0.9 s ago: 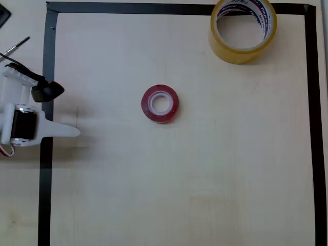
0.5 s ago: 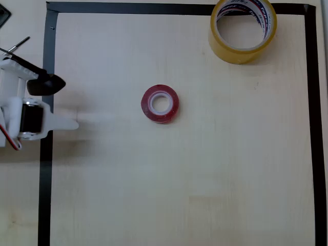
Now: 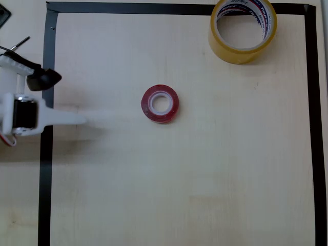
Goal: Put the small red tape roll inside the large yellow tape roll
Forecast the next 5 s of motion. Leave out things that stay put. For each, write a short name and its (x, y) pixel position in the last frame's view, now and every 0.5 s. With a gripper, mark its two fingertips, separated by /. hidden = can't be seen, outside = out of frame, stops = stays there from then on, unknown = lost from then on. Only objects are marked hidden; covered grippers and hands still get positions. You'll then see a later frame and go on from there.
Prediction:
small red tape roll: (160, 104) (160, 104) (160, 104) (160, 104) (160, 104) (159, 103) (153, 100) (147, 98) (157, 66) (191, 25) (226, 13)
gripper: (81, 117)/(87, 117) (105, 96)/(119, 94) (123, 96)/(146, 92) (136, 102)/(158, 100) (133, 99)/(154, 98) (136, 99)/(152, 98) (132, 100)/(152, 100) (130, 100)/(136, 99) (124, 76)/(130, 75) (187, 18)/(193, 15) (221, 29)/(226, 26)

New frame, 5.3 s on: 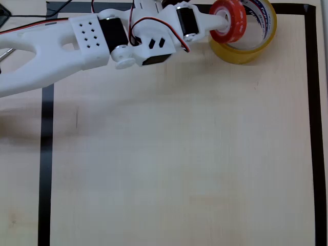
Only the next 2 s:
small red tape roll: (228, 20) (238, 27) (240, 35) stops
gripper: (221, 26)/(225, 23) (222, 20)/(232, 14) (191, 36)/(192, 36) (94, 102)/(94, 102) (70, 124)/(70, 124)

